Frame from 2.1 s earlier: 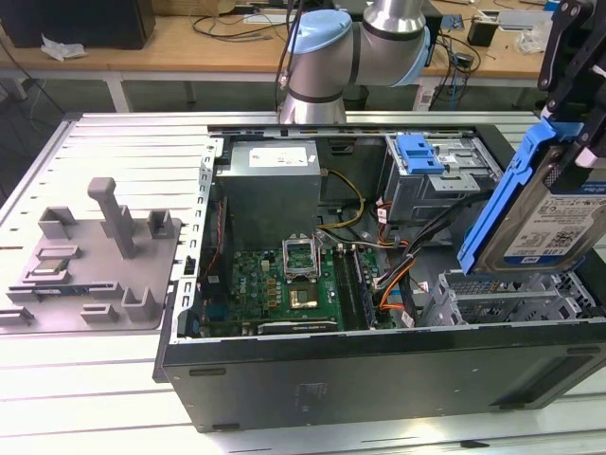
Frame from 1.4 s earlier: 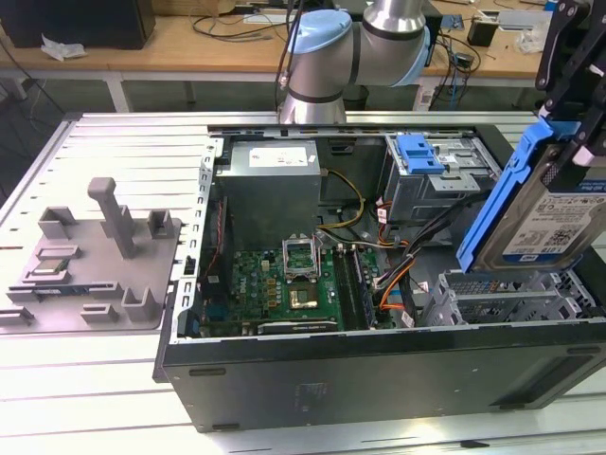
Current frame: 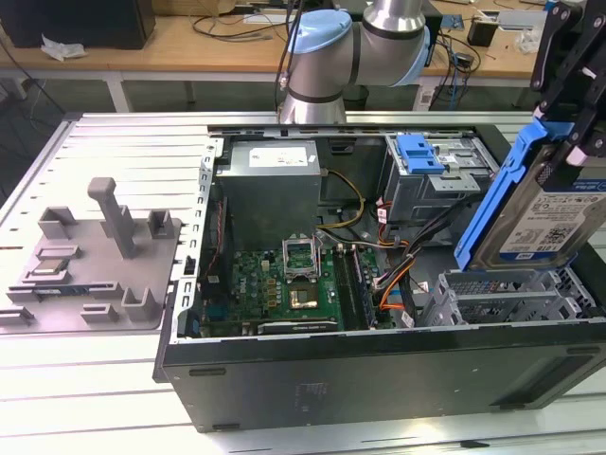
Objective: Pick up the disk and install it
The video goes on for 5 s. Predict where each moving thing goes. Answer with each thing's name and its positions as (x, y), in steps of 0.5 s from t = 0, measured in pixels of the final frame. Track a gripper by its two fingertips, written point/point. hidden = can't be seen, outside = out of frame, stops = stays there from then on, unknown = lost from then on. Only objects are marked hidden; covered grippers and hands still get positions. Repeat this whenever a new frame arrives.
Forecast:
gripper: (533, 161)/(550, 184) (532, 162)/(549, 185) (531, 164)/(548, 187) (530, 166)/(548, 188) (530, 167)/(547, 189) (529, 168)/(546, 190) (529, 169)/(546, 191) (529, 170)/(546, 192) stops

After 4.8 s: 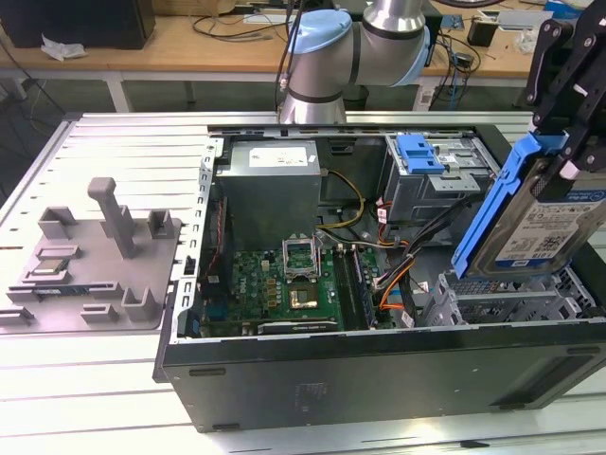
hard disk in blue caddy: (550, 209) (549, 211) (548, 213) (548, 214) (547, 215) (547, 216) (546, 218) (545, 219) stops
gripper: (527, 173)/(545, 195) (526, 174)/(543, 197) (525, 176)/(542, 198) (525, 177)/(542, 200) (525, 179)/(541, 202) (524, 180)/(541, 203) (523, 182)/(540, 204) (523, 183)/(540, 206) stops

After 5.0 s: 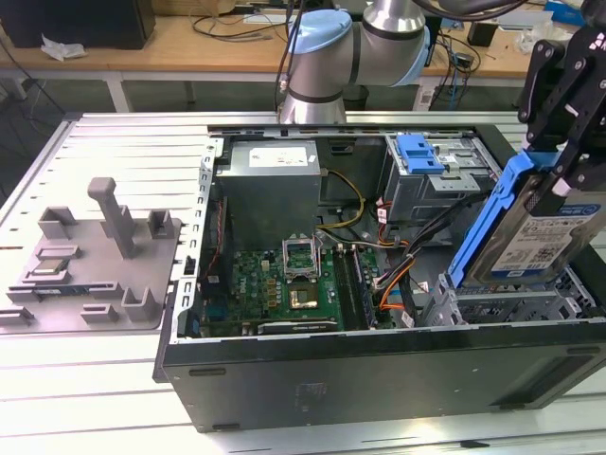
hard disk in blue caddy: (544, 223) (544, 224) (543, 226) (542, 227) (541, 229) (539, 231) (537, 234) (535, 236) (533, 239) (532, 241) (530, 244)
gripper: (522, 187)/(538, 210) (521, 188)/(538, 211) (521, 190)/(537, 212) (520, 192)/(535, 214) (518, 194)/(534, 217) (517, 195)/(533, 218) (516, 198)/(531, 221) (514, 200)/(529, 223) (512, 204)/(527, 227) (511, 206)/(525, 229) (508, 210)/(523, 233)

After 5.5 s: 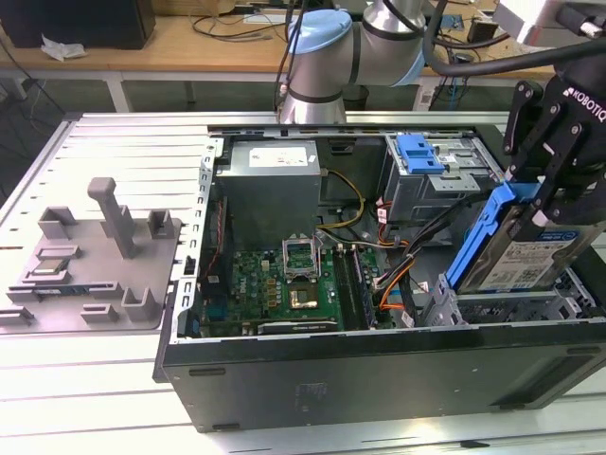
hard disk in blue caddy: (528, 246) (526, 249) (524, 252) (522, 255) (521, 257) (520, 259) (509, 272) (486, 302) (481, 308) stops
gripper: (507, 213)/(521, 236) (505, 216)/(519, 239) (503, 219)/(517, 242) (502, 222)/(515, 244) (500, 224)/(513, 247) (499, 226)/(512, 249) stops

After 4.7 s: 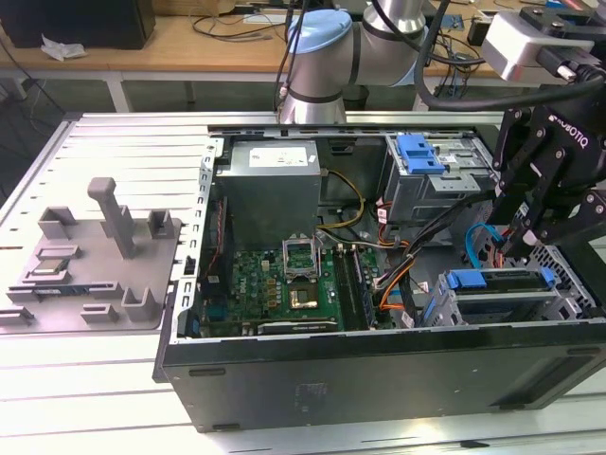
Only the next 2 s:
gripper: (497, 224)/(513, 253) (496, 224)/(513, 253) (495, 221)/(512, 250) (495, 218)/(513, 244) (493, 211)/(511, 236)

